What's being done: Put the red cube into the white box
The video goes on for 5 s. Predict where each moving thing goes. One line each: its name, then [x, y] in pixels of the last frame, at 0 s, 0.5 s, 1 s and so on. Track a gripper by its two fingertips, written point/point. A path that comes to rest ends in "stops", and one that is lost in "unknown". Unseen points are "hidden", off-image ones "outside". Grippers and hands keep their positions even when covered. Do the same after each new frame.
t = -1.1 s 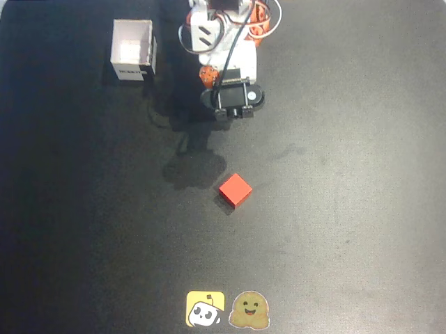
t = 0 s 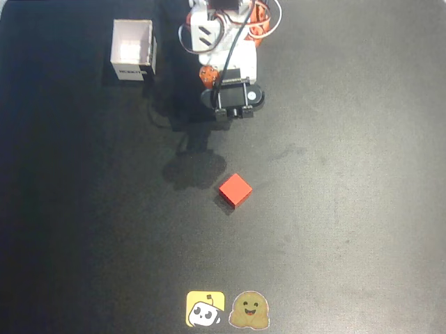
red cube: [236, 191] [236, 191] [236, 191] [236, 191] [236, 191] [236, 191] [236, 191] hidden hidden [220, 185] [218, 184]
gripper: [232, 113]/[231, 113] [232, 113]/[231, 113] [232, 113]/[231, 113] [232, 113]/[231, 113] [230, 119]/[230, 119] [225, 134]/[225, 134] [240, 181]/[240, 181] [245, 191]/[230, 200] [249, 190]/[230, 203] [237, 182]/[216, 193] [229, 175]/[207, 180]

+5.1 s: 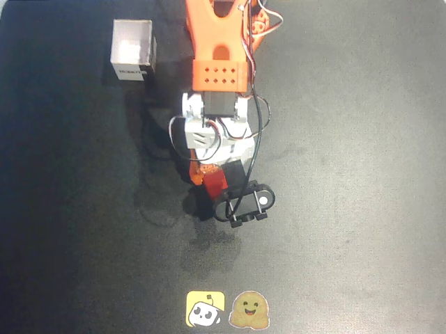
red cube: [218, 184] [222, 182] [224, 178] [213, 156] [154, 100] [138, 76] [136, 60] [135, 49] stops
gripper: [229, 175]/[208, 180] [235, 171]/[215, 174] [235, 177]/[220, 177] [234, 165]/[220, 163] [170, 111]/[158, 103] [140, 32]/[135, 20] [139, 36]/[131, 10] [133, 66]/[132, 65] [212, 144]/[212, 144] [224, 144]/[224, 144] [228, 121]/[228, 121]

